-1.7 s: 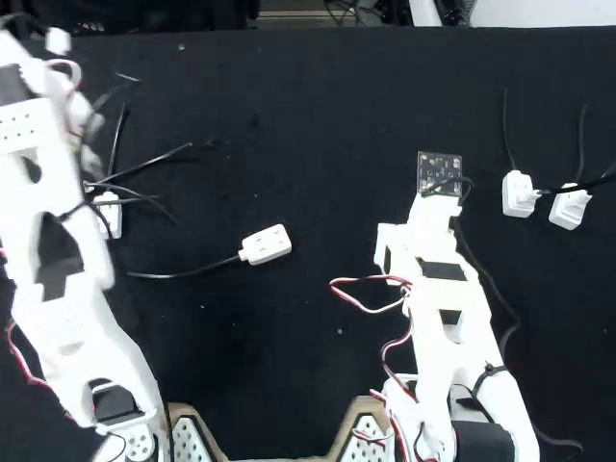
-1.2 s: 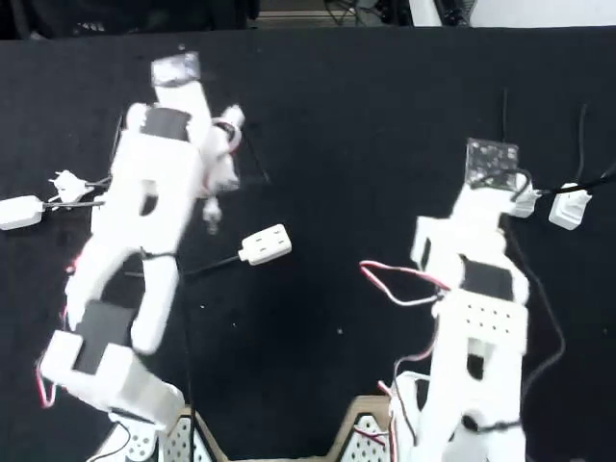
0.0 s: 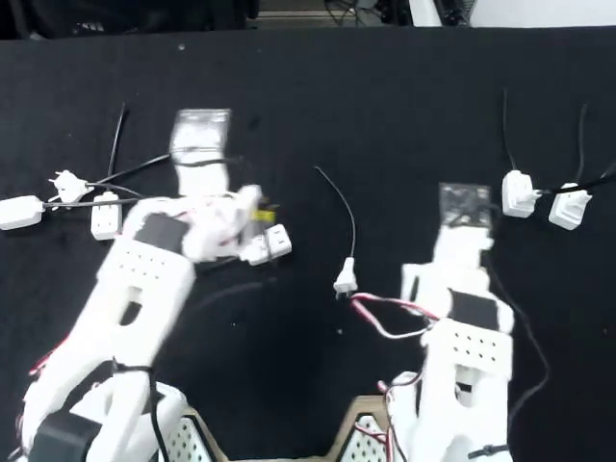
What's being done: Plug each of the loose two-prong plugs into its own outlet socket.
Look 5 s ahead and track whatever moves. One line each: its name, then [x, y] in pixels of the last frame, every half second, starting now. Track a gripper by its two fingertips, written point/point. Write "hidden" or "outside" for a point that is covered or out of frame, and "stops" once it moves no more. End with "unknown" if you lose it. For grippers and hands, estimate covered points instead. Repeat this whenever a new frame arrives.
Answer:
left gripper: [262, 229]/[231, 231] [215, 228]/[184, 227] [169, 227]/[136, 224] [153, 228]/[124, 222] [144, 229]/[119, 220] [141, 229]/[117, 219] [141, 229]/[117, 219] [141, 229]/[117, 219] [141, 229]/[117, 219] [151, 226]/[126, 217] [176, 217]/[140, 228]
right gripper: [441, 271]/[459, 272] [409, 282]/[419, 267] [377, 292]/[379, 261] [359, 292]/[365, 262] [345, 290]/[357, 264] [342, 282]/[351, 262] [351, 273]/[359, 258] [363, 267]/[374, 253] [376, 260]/[389, 248] [336, 268]/[349, 257] [286, 276]/[299, 265]

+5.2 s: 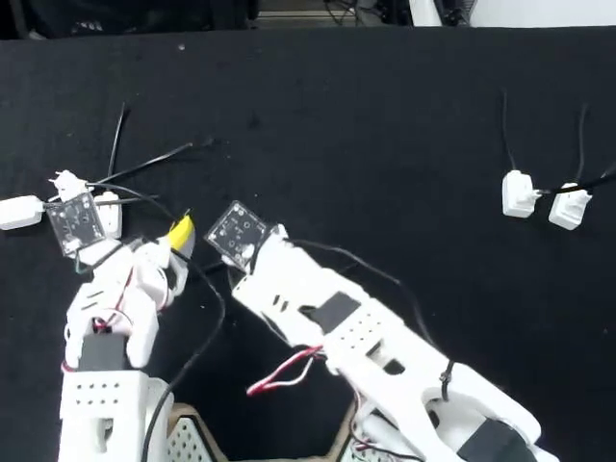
white outlet socket with black cord: [266, 244] [266, 244] [266, 244] [266, 244] [266, 244] [266, 244] [267, 247] [272, 260] [278, 273] [279, 275] [286, 282]
left gripper: [189, 212]/[146, 237] [218, 227]/[169, 233] [220, 225]/[169, 232] [221, 226]/[170, 233] [220, 222]/[167, 230] [209, 209]/[160, 219] [217, 230]/[189, 231] [255, 247]/[238, 246] [255, 257]/[238, 255] [235, 274]/[219, 271] [209, 283]/[193, 281]
right gripper: [267, 279]/[279, 268] [264, 294]/[275, 281] [279, 310]/[291, 297] [283, 311]/[294, 298] [291, 305]/[302, 293] [314, 270]/[327, 261] [338, 246]/[353, 241] [361, 244]/[376, 241] [361, 244]/[376, 241] [359, 246]/[374, 243] [348, 259]/[363, 252]

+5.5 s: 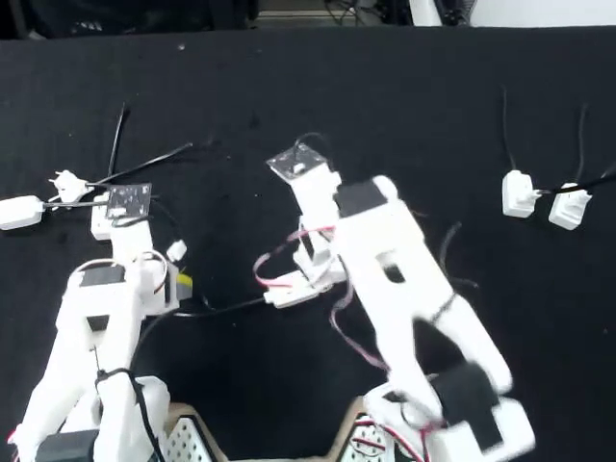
white two-prong plug: hidden [323, 265] [309, 269] [309, 269] [314, 274] [306, 281] [298, 283] hidden hidden hidden hidden
white outlet socket with black cord: [292, 289] [292, 289] [292, 289] [292, 289] [293, 289] [287, 293] [283, 291] [284, 297] [282, 291] [368, 201] [445, 173]
left gripper: [183, 293]/[167, 291] [175, 300]/[160, 298] [175, 300]/[160, 298] [175, 300]/[160, 298] [175, 300]/[160, 298] [175, 300]/[160, 298] [175, 300]/[160, 298] [165, 299]/[150, 298] stops
right gripper: [338, 271]/[352, 262] [317, 264]/[331, 255] [302, 269]/[317, 260] [302, 269]/[317, 260] [306, 274]/[321, 265] [299, 282]/[314, 272] [285, 289]/[303, 270] [284, 308]/[288, 276] [283, 304]/[283, 274] [359, 210]/[383, 194] [435, 172]/[463, 177]

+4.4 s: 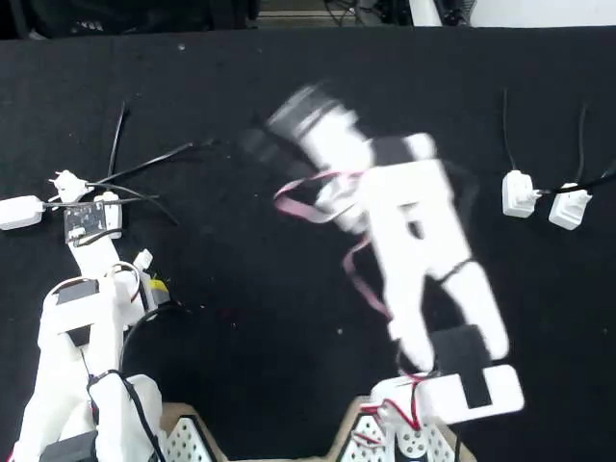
white outlet socket with black cord: [350, 209] [441, 171] [464, 181] [470, 186] stops
left gripper: [163, 298]/[147, 298] [163, 298]/[147, 298] [163, 298]/[147, 298] [163, 298]/[147, 298] [163, 298]/[147, 298] [163, 298]/[147, 298] [163, 298]/[147, 298] [162, 297]/[146, 297] [99, 245]/[76, 257] [48, 203]/[25, 232] [27, 195]/[11, 230]
right gripper: [342, 219]/[364, 199] [430, 170]/[458, 175] [454, 178]/[481, 185] [455, 182]/[487, 187] [465, 162]/[505, 170] [488, 125]/[525, 135] [387, 181]/[415, 178] [341, 246]/[358, 239] [336, 261]/[351, 254] stops

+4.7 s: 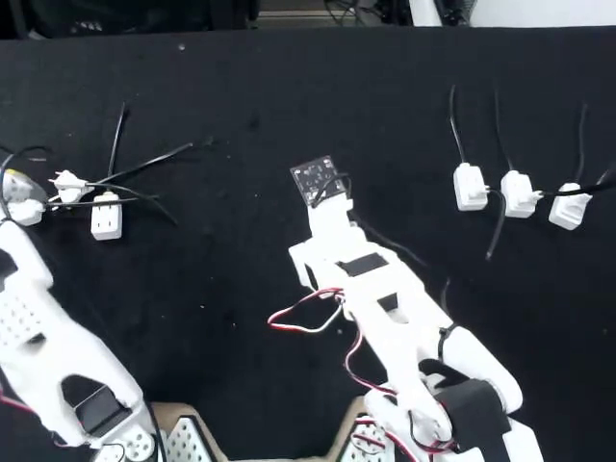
white outlet socket with black cord: [19, 212] [11, 214] [3, 217] [61, 236] [136, 258] [200, 281] [224, 303] [232, 305] [230, 303] [227, 301] [224, 299]
left gripper: [35, 193]/[15, 229] [22, 197]/[8, 230] [8, 201]/[1, 231] [70, 227]/[57, 243] [150, 259]/[129, 257] [218, 289]/[191, 273] [237, 313]/[211, 297] [224, 301]/[205, 290] [217, 294]/[199, 286] [213, 292]/[196, 284] [209, 289]/[192, 283]
right gripper: [336, 262]/[351, 255] [336, 261]/[351, 255] [336, 261]/[351, 254] [349, 256]/[364, 251] [365, 251]/[380, 248] [378, 246]/[394, 245] stops

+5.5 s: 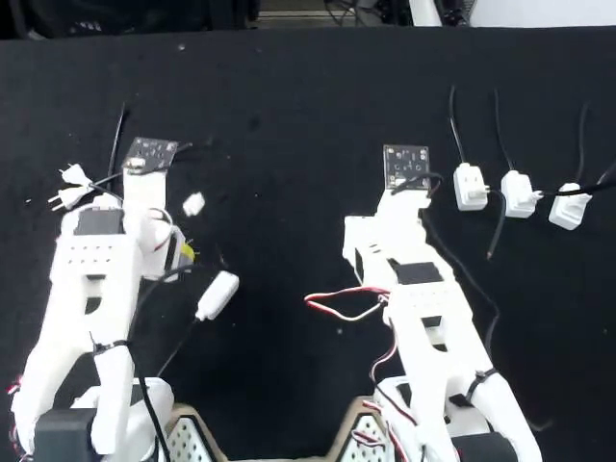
white outlet socket with black cord: [218, 295] [217, 297] [198, 286] [210, 294] [226, 304] [230, 303] [241, 296] stops
left gripper: [186, 270]/[169, 267] [227, 311]/[211, 301] [185, 278]/[169, 272] [203, 282]/[187, 276] [221, 298]/[206, 290] [190, 324]/[176, 313] [198, 299]/[183, 290] [167, 242]/[150, 238] [130, 179]/[94, 185] [103, 172]/[73, 185] [82, 175]/[65, 187]
right gripper: [383, 244]/[398, 244] [383, 244]/[398, 244] [383, 244]/[398, 244] [383, 244]/[398, 244] [383, 244]/[398, 244] [383, 244]/[398, 244] [383, 244]/[398, 244] [383, 244]/[398, 244] [383, 244]/[398, 244] [369, 246]/[385, 244] [367, 246]/[382, 244]

